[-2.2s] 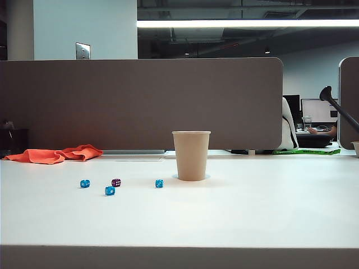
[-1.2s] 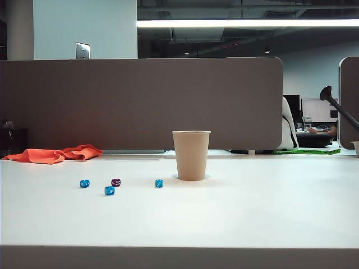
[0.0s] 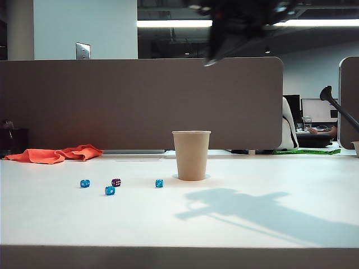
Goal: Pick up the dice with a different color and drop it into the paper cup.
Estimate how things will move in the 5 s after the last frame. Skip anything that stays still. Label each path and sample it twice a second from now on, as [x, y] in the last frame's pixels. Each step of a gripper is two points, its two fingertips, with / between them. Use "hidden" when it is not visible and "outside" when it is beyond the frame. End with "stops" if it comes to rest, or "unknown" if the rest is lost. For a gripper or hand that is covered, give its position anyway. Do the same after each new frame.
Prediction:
robot's right gripper: [206, 61]/[207, 61] [167, 57]/[168, 58] [147, 90]/[148, 90] [131, 116]/[132, 116] [122, 148]/[133, 148] [114, 150]/[127, 149] [106, 153]/[123, 152] [104, 155]/[121, 154] [101, 153]/[123, 153] [100, 153]/[122, 153] [102, 171]/[124, 169]

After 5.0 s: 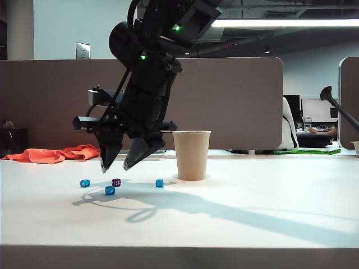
robot's right gripper: [102, 171]/[124, 169] [101, 172]/[122, 170] [98, 172]/[119, 171] [96, 168]/[117, 166] [105, 170]/[125, 169] [101, 177]/[121, 176] [100, 179]/[121, 177] [99, 184]/[120, 183] [97, 185]/[110, 184] [101, 185]/[112, 184] [101, 183]/[113, 182]

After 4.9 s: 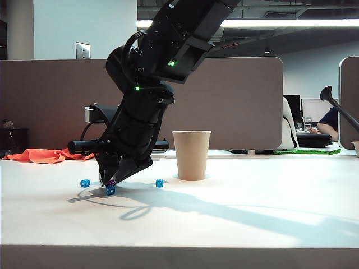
robot's right gripper: [101, 185]/[113, 183] [102, 162]/[114, 161] [100, 167]/[118, 165] [103, 169]/[122, 167] [99, 175]/[118, 173] [93, 184]/[113, 181] [95, 184]/[111, 182] [95, 184]/[111, 182] [97, 187]/[109, 185] [97, 185]/[108, 183] [96, 182]/[108, 180]

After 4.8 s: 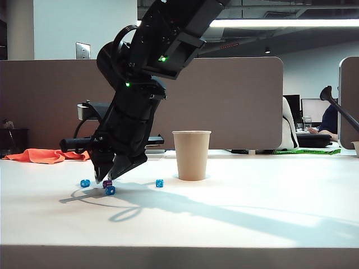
purple die: [107, 184] [107, 184] [107, 184] [107, 184] [107, 184] [107, 184] [107, 184] [105, 185] [104, 185] [104, 185] [108, 177]
robot's right gripper: [96, 182]/[108, 181] [96, 182]/[109, 180] [92, 183]/[112, 180] [91, 180]/[111, 178] [91, 180]/[111, 178] [92, 183]/[112, 180] [88, 187]/[109, 184] [92, 187]/[103, 185] [94, 186]/[101, 185] [95, 186]/[101, 185] [98, 180]/[104, 179]

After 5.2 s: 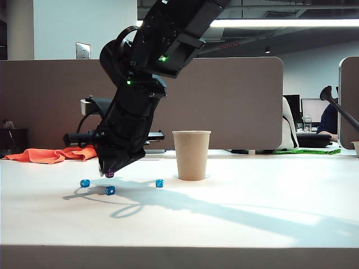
purple die: [109, 174] [125, 149] [143, 124] [163, 102] [183, 92] [193, 101] [195, 104] hidden hidden hidden hidden
robot's right gripper: [100, 175]/[106, 174] [113, 152]/[119, 152] [133, 128]/[138, 128] [156, 101]/[160, 101] [177, 91]/[181, 91] [185, 103]/[190, 103] [187, 105]/[192, 105] [186, 104]/[192, 105] [185, 104]/[193, 105] [188, 104]/[190, 104] [180, 80]/[181, 80]

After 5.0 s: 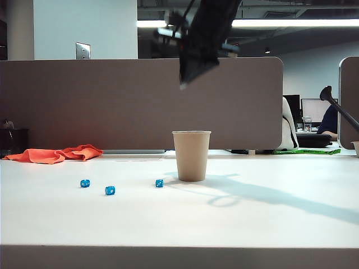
robot's right gripper: [180, 88]/[181, 88] [204, 46]/[205, 46] [246, 67]/[247, 67] [318, 48]/[319, 49] outside outside outside outside stops

